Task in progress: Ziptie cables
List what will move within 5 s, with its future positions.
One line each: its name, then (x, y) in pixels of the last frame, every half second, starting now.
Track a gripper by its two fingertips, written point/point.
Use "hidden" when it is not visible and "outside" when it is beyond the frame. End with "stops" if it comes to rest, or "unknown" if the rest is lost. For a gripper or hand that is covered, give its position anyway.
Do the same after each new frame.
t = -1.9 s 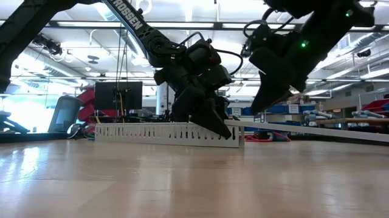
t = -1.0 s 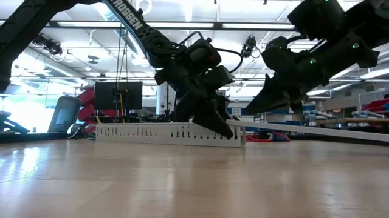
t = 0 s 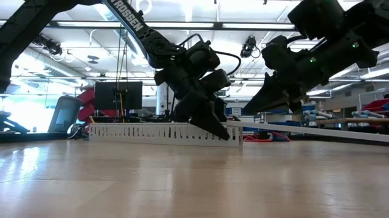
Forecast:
long white duct cover: (314, 131) (314, 131) (314, 131) (313, 131) (313, 130) (306, 129) (304, 126) (303, 126) stops
robot's left gripper: (235, 135)/(228, 138) (232, 137)/(224, 138) (226, 137)/(218, 136) (226, 137)/(219, 137) (225, 137)/(219, 137) (224, 138)/(218, 137) (224, 140)/(214, 140) (214, 134)/(204, 131) (212, 138)/(202, 136) (215, 135)/(206, 133) (213, 135)/(205, 134)
robot's right gripper: (244, 109)/(244, 109) (244, 109)/(244, 109) (244, 109)/(244, 109) (244, 110)/(244, 110) (244, 118)/(244, 118) (230, 127)/(230, 127) (230, 128)/(230, 128) (230, 128)/(230, 128) (230, 128)/(230, 128) (229, 127)/(229, 127) (224, 122)/(224, 122)

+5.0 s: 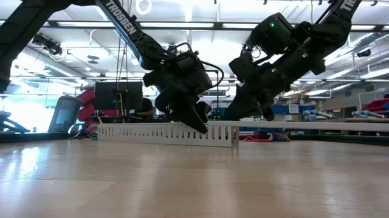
white slotted cable duct: (169, 134) (170, 134) (179, 133) stops
long white duct cover: (301, 125) (303, 125) (313, 124) stops
robot's left gripper: (213, 135)/(205, 134) (215, 135)/(208, 132) (229, 131)/(223, 132) (231, 130)/(225, 130) (223, 123)/(214, 120) (207, 107)/(198, 106) (216, 112)/(207, 110) (219, 120)/(210, 119) (218, 130)/(210, 131) stops
robot's right gripper: (224, 122)/(224, 122) (214, 107)/(214, 107) (214, 101)/(214, 101) (224, 91)/(224, 91) (228, 98)/(228, 98) (229, 98)/(229, 98) (227, 95)/(227, 95) (227, 96)/(227, 96) (226, 94)/(226, 94) (234, 105)/(234, 105) (242, 104)/(242, 104)

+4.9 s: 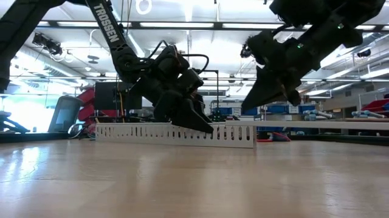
long white duct cover: (314, 124) (314, 124) (303, 124) (303, 124) (303, 124) (303, 124) (303, 124) (302, 124) (301, 125) (294, 124) (294, 124)
robot's left gripper: (218, 131)/(212, 132) (218, 131)/(212, 132) (218, 131)/(213, 132) (220, 130)/(213, 132) (209, 113)/(200, 113) (201, 124)/(192, 127) (200, 129)/(194, 131) (200, 129)/(194, 131) (200, 128)/(195, 130) (202, 128)/(196, 129) (204, 124)/(198, 125)
robot's right gripper: (241, 106)/(241, 106) (258, 115)/(258, 115) (232, 120)/(232, 120) (232, 120)/(232, 120) (232, 119)/(232, 119) (232, 119)/(232, 119) (231, 118)/(231, 118) (237, 93)/(237, 93) (258, 120)/(258, 120) (235, 120)/(235, 120) (235, 120)/(235, 120)

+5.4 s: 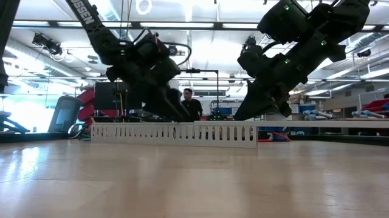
white slotted cable duct: (175, 134) (176, 134) (176, 134) (175, 134) (177, 134) (182, 134) (186, 134) (189, 134) stops
robot's left gripper: (192, 119)/(183, 119) (183, 133)/(175, 136) (183, 133)/(177, 136) (184, 133)/(178, 135) (187, 131)/(181, 133) (189, 129)/(183, 131) (198, 133)/(194, 134) (200, 130)/(196, 132) (194, 118)/(189, 119) (179, 131)/(173, 133) (179, 132)/(174, 133)
robot's right gripper: (235, 120)/(235, 120) (235, 120)/(235, 120) (236, 97)/(236, 97) (266, 119)/(266, 119) (230, 121)/(230, 121) (259, 107)/(259, 107) (232, 122)/(232, 122) (229, 118)/(229, 118) (233, 122)/(233, 122) (233, 122)/(233, 122) (234, 112)/(234, 112)

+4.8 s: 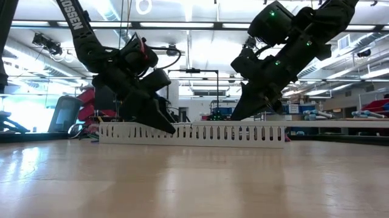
white slotted cable duct: (192, 134) (192, 134) (192, 134) (194, 134) (195, 134) (194, 134) (192, 134) (191, 134) (191, 134) (193, 133) (208, 134)
long white duct cover: (293, 124) (294, 124) (288, 124) (282, 124) (283, 124) (282, 124) (280, 124) (278, 124) (272, 124) (263, 124) (281, 124)
robot's left gripper: (179, 132)/(174, 134) (179, 132)/(174, 134) (180, 130)/(177, 132) (182, 129)/(177, 131) (182, 125)/(178, 128) (169, 128)/(163, 131) (165, 129)/(160, 131) (165, 129)/(161, 131) (165, 129)/(161, 131) (168, 127)/(164, 127) (183, 127)/(180, 127)
robot's right gripper: (231, 120)/(231, 120) (263, 94)/(263, 94) (242, 126)/(242, 126) (218, 123)/(218, 123) (219, 124)/(219, 124) (220, 125)/(220, 125) (220, 125)/(220, 125) (250, 104)/(250, 104) (240, 123)/(240, 123) (214, 123)/(214, 123) (231, 123)/(231, 123)

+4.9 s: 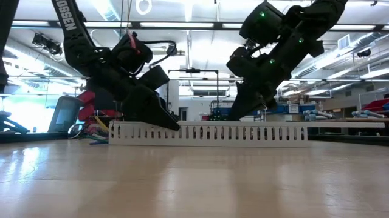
long white duct cover: (281, 124) (280, 124) (279, 124) (278, 124) (278, 124) (276, 124) (274, 124) (272, 124) (269, 124) (262, 124) (253, 124)
robot's left gripper: (182, 128)/(179, 128) (184, 124)/(182, 123) (185, 123)/(182, 123) (168, 125)/(163, 125) (158, 136)/(152, 136) (156, 135)/(152, 135) (157, 134)/(153, 135) (157, 134)/(153, 134) (158, 133)/(153, 133) (157, 134)/(153, 134) (160, 131)/(155, 131)
robot's right gripper: (229, 122)/(229, 122) (230, 123)/(230, 123) (230, 122)/(230, 122) (230, 123)/(230, 123) (230, 123)/(230, 123) (231, 114)/(231, 114) (266, 106)/(266, 106) (206, 125)/(206, 125) (222, 108)/(222, 108) (192, 127)/(192, 127) (186, 125)/(187, 125)

